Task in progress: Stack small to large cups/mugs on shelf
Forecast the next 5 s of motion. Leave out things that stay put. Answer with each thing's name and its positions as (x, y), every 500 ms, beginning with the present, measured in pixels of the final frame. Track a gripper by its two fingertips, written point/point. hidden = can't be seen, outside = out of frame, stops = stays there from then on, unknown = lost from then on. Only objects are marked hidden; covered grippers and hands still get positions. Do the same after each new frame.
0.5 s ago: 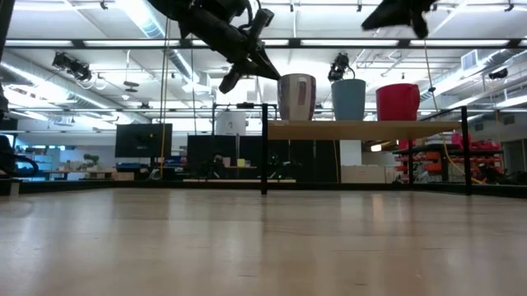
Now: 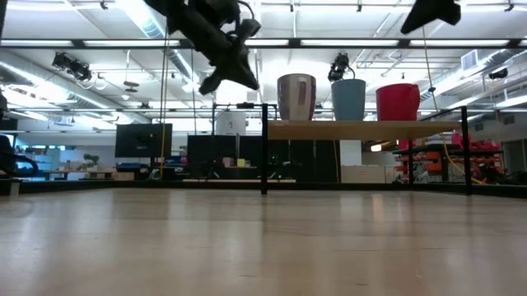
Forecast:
robot's left gripper: (259, 88)/(260, 88) (217, 53)/(218, 53) (182, 59)/(183, 59) (190, 6)/(190, 3) outside outside outside outside (146, 28)/(144, 25) (147, 82)/(145, 79) (147, 81)/(146, 78)
robot's right gripper: (402, 31)/(402, 31) (411, 12)/(411, 12) outside outside outside outside outside outside outside (473, 29)/(470, 31) (473, 33)/(471, 35)

